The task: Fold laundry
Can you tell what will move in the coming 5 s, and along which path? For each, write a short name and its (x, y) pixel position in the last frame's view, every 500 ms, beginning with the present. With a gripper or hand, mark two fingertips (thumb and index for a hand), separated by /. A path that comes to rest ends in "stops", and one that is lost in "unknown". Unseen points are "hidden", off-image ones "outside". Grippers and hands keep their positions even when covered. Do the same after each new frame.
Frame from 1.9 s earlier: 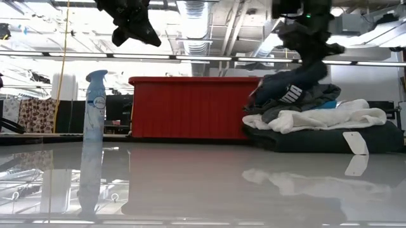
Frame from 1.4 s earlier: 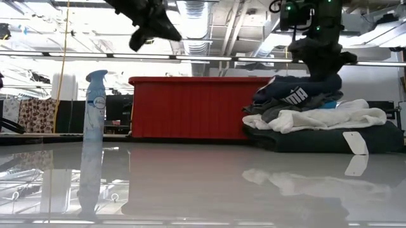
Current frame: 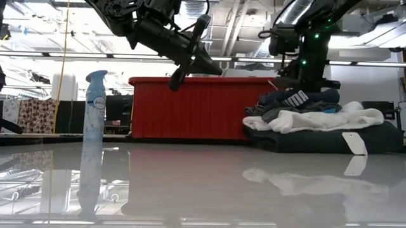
navy Puma underwear: (298, 98) (297, 95) (297, 92) (297, 92) (297, 92) (278, 90) (246, 84) (212, 77) (206, 76) stops
gray garment with blue trim: (293, 111) (293, 109) (292, 108) (292, 108) (292, 108) (272, 106) (240, 102) (207, 97) (200, 96) stops
white towel: (315, 119) (315, 119) (315, 118) (315, 118) (315, 118) (289, 118) (258, 116) (228, 113) (221, 113) stops
dark folded jeans with tag: (325, 137) (325, 137) (325, 137) (325, 137) (325, 137) (300, 137) (269, 137) (239, 137) (233, 137) stops
robot's left gripper: (222, 71)/(222, 71) (219, 77)/(220, 75) (220, 81)/(227, 67) (232, 106)/(238, 88) (231, 99)/(235, 86) (226, 74)/(227, 68) (202, 47)/(202, 47) outside (139, 9)/outside (109, 56)/(126, 37) (120, 98)/(137, 73)
robot's right gripper: (303, 122)/(305, 122) (293, 99)/(297, 100) (316, 88)/(324, 89) (342, 96)/(346, 96) (340, 112)/(340, 111) (321, 143)/(321, 143) (285, 139)/(286, 139) (272, 103)/(276, 103) (261, 91)/(270, 96) (263, 116)/(279, 123) (252, 112)/(267, 124)

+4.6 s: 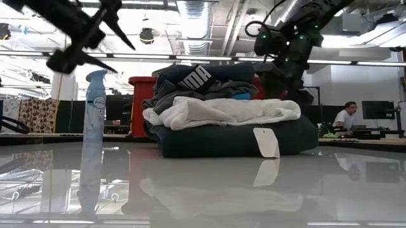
navy Puma underwear: (206, 76) (206, 76) (206, 77) (207, 77) (213, 79) (217, 81) (217, 73) (218, 59) (217, 26) hidden (203, 3)
gray garment with blue trim: (200, 96) (200, 96) (202, 97) (204, 97) (210, 98) (214, 99) (214, 90) (214, 75) (217, 41) (215, 9) (205, 15)
white towel: (221, 113) (221, 113) (222, 113) (222, 113) (225, 114) (226, 114) (227, 106) (229, 91) (228, 55) (225, 22) (214, 31)
dark folded jeans with tag: (233, 137) (233, 137) (233, 137) (233, 137) (235, 137) (236, 137) (234, 130) (231, 119) (228, 88) (223, 56) (215, 56)
robot's left gripper: (117, 65)/(133, 44) (118, 105)/(136, 80) (141, 140)/(159, 115) (156, 141)/(172, 118) (169, 149)/(185, 129) (168, 157)/(186, 139) (188, 153)/(193, 148) (189, 125)/(194, 119) (193, 89)/(198, 84) (196, 52)/(200, 47) (191, 49)/(193, 45)
robot's right gripper: (264, 114)/(280, 122) (249, 113)/(264, 125) (247, 113)/(263, 125) (247, 117)/(263, 129) (251, 131)/(268, 144) (241, 146)/(257, 160) (240, 144)/(248, 152) (232, 109)/(239, 117) (225, 81)/(232, 89) (219, 42)/(224, 50) (211, 36)/(214, 43)

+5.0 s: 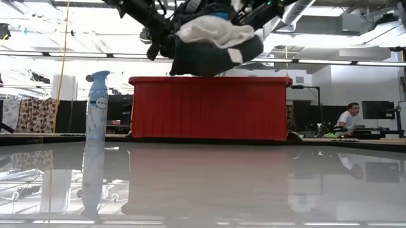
navy Puma underwear: (203, 3) (202, 26) (202, 44) hidden hidden hidden hidden hidden hidden hidden hidden
gray garment with blue trim: (205, 15) (203, 37) (202, 56) hidden hidden hidden hidden hidden hidden hidden hidden
white towel: (214, 31) (208, 53) (202, 70) hidden hidden hidden hidden hidden hidden hidden hidden
dark folded jeans with tag: (215, 56) (209, 73) (204, 87) hidden hidden hidden hidden hidden hidden hidden hidden
hand on the left: outside outside outside (100, 26)/(76, 48) (68, 13)/(27, 49) (134, 2)/(38, 42) (136, 0)/(66, 26) (128, 0)/(88, 16) outside outside outside
hand on the right: outside outside outside (267, 9)/(289, 48) (301, 18)/(338, 66) (326, 10)/(377, 83) (349, 3)/(380, 40) outside outside outside outside
robot's left gripper: (191, 49)/(193, 45) (188, 62)/(190, 59) (194, 80)/(195, 77) (192, 116)/(194, 113) (191, 127)/(194, 125) (191, 129)/(197, 123) (185, 122)/(193, 114) (181, 117)/(189, 109) (179, 104)/(184, 96) (190, 63)/(189, 52) outside
robot's right gripper: (211, 36)/(214, 43) (202, 51)/(205, 57) (209, 68)/(211, 73) (208, 110)/(211, 114) (214, 122)/(217, 125) (221, 123)/(230, 131) (229, 105)/(238, 114) (232, 86)/(241, 96) (233, 83)/(242, 93) (237, 49)/(243, 59) outside

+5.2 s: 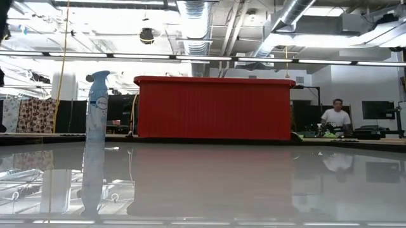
robot's left gripper: outside outside outside (113, 13)/outside (118, 22)/(124, 6) (131, 36)/(137, 19) (131, 29)/(134, 12) (124, 18)/outside (117, 51)/(114, 32) (112, 78)/(115, 62) (111, 74)/(111, 58)
robot's right gripper: outside outside outside outside outside outside outside outside outside outside/(321, 14) (323, 38)/(309, 55)

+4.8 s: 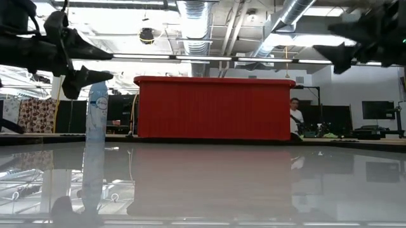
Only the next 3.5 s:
robot's left gripper: (113, 75)/(112, 57) (111, 71)/(106, 53) (103, 65)/(87, 46) stops
robot's right gripper: (326, 24)/(310, 44) (324, 50)/(309, 65) (328, 58)/(311, 70) stops

